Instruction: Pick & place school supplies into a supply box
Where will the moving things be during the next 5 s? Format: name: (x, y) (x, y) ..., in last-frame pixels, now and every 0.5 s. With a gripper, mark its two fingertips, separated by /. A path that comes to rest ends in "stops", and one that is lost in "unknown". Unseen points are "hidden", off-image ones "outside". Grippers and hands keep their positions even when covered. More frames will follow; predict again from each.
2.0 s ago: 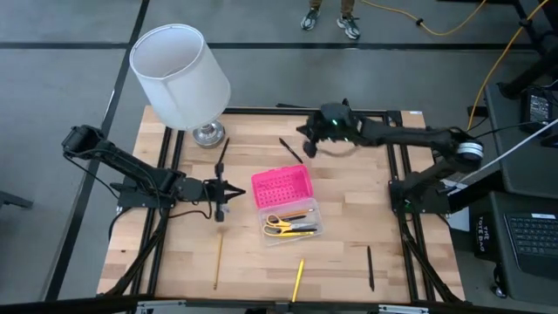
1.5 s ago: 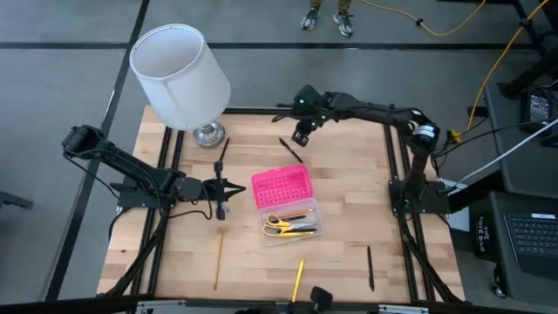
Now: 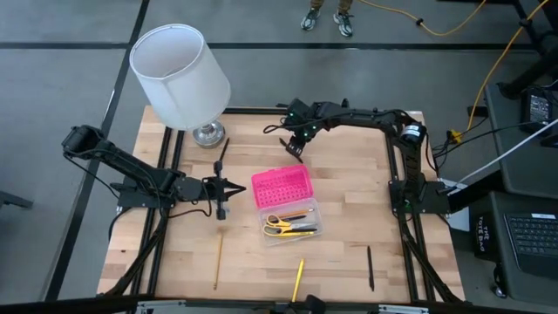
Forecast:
black pen: (291, 150) (291, 150) (291, 150) (293, 147) (294, 146) (294, 147) (296, 146) (300, 151) (302, 166) (302, 198) (300, 212)
robot's right gripper: (292, 146)/(295, 142) (291, 150)/(293, 146) (291, 153)/(294, 149) (295, 146)/(297, 142) (294, 145)/(295, 144) (294, 148)/(295, 147) (294, 140)/(294, 139) (299, 143)/(300, 141) (298, 170)/(298, 168) (301, 200)/(300, 199) (302, 216)/(302, 214)

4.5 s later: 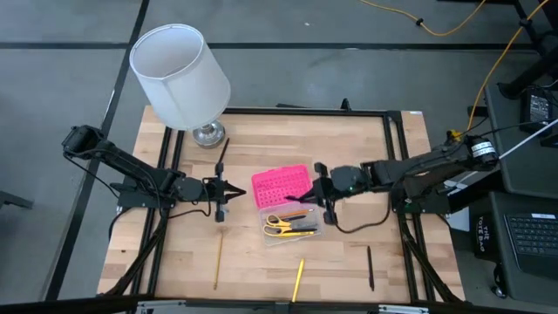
black pen: (302, 201) (300, 213) (297, 217) (295, 217) (293, 214) (292, 212) (292, 213) (291, 218) stops
robot's left gripper: (246, 192)/(246, 192) (246, 192)/(246, 193) (246, 192)/(246, 193) (246, 192)/(246, 193) (246, 192)/(246, 193) (246, 194)/(246, 194) (246, 194)/(246, 194) (246, 197)/(246, 197) (246, 197)/(246, 197) (240, 187)/(240, 187) (234, 168)/(234, 168)
robot's right gripper: (301, 202)/(301, 201) (302, 216)/(301, 214) (297, 219)/(297, 217) (297, 217)/(296, 216) (295, 216)/(295, 214) (294, 214)/(293, 212) (294, 213)/(294, 210) (293, 210)/(293, 204) (292, 196)/(291, 191) (291, 183)/(291, 182) (291, 176)/(291, 175)

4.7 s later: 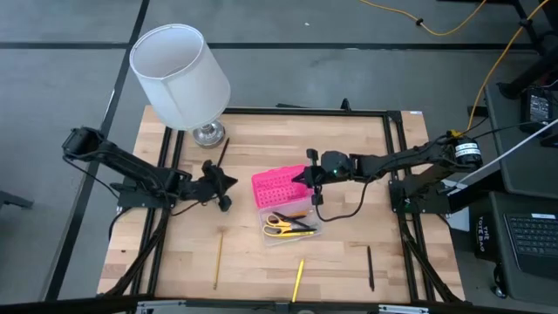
black pen: (222, 154) (222, 154) (222, 154) (222, 154) (222, 154) (222, 154) (223, 154) (224, 155) (226, 159) (235, 165) (242, 178)
robot's left gripper: (238, 181)/(238, 181) (232, 162)/(232, 162) (228, 158)/(229, 159) (222, 154)/(227, 157) (219, 153)/(226, 158) (218, 156)/(225, 160) (217, 157)/(223, 161) (218, 163)/(218, 163) (221, 165)/(221, 165) (228, 170)/(228, 171) (236, 178)/(236, 178)
robot's right gripper: (292, 181)/(292, 180) (291, 173)/(291, 173) (291, 172)/(291, 171) (291, 172)/(291, 172) (291, 172)/(291, 171) (290, 171)/(290, 170) (290, 166)/(290, 165) (290, 166)/(290, 166) (292, 168)/(292, 167) (294, 170)/(294, 168) (297, 168)/(297, 168)

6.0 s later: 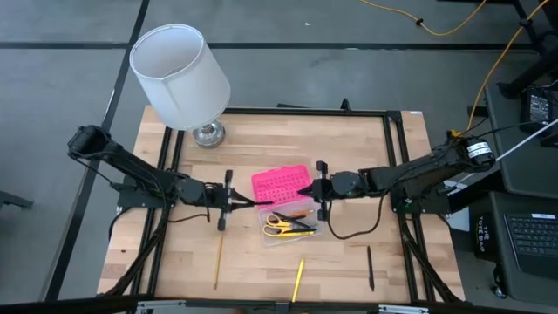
black pen: (255, 204) (280, 211) (289, 216) (289, 219) (289, 219) (290, 224) (291, 231) (292, 237) stops
robot's left gripper: (254, 203)/(254, 204) (269, 211)/(269, 212) (283, 223)/(283, 224) (283, 219)/(283, 221) (282, 221)/(282, 223) (280, 222)/(280, 223) (282, 221)/(282, 226) (280, 226)/(279, 231) (268, 214)/(268, 214) (269, 201)/(269, 201) (272, 200)/(272, 200)
robot's right gripper: (298, 193)/(298, 193) (306, 198)/(306, 197) (310, 195)/(310, 195) (310, 195)/(310, 195) (310, 195)/(309, 195) (310, 196)/(309, 194) (310, 195)/(310, 194) (311, 199)/(311, 198) (317, 212)/(317, 212) (334, 225)/(334, 225) (357, 239)/(357, 239)

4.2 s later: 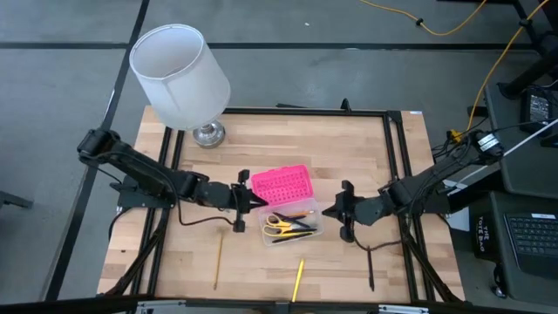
robot's right gripper: (323, 214)/(323, 214) (344, 227)/(344, 227) (364, 243)/(364, 243) (376, 249)/(376, 249) (372, 257)/(372, 256) (374, 262)/(379, 260) (372, 263)/(378, 260) (367, 261)/(373, 259) (371, 258)/(372, 257) (369, 254)/(370, 253) (360, 252)/(361, 251)

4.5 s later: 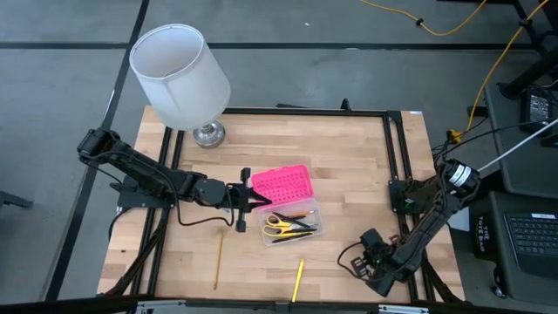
black pen: hidden hidden (351, 234) (345, 230) (333, 223) (319, 221) (306, 217) (299, 216) (296, 213) (294, 209) (293, 207)
robot's right gripper: (369, 254)/(370, 253) (360, 252)/(361, 251) (349, 239)/(350, 237) (341, 225)/(341, 223) (322, 229)/(322, 227) (311, 219)/(311, 217) (302, 213)/(302, 211) (298, 217)/(297, 215) (291, 213)/(290, 211) (290, 209)/(290, 207) (291, 210)/(289, 206)

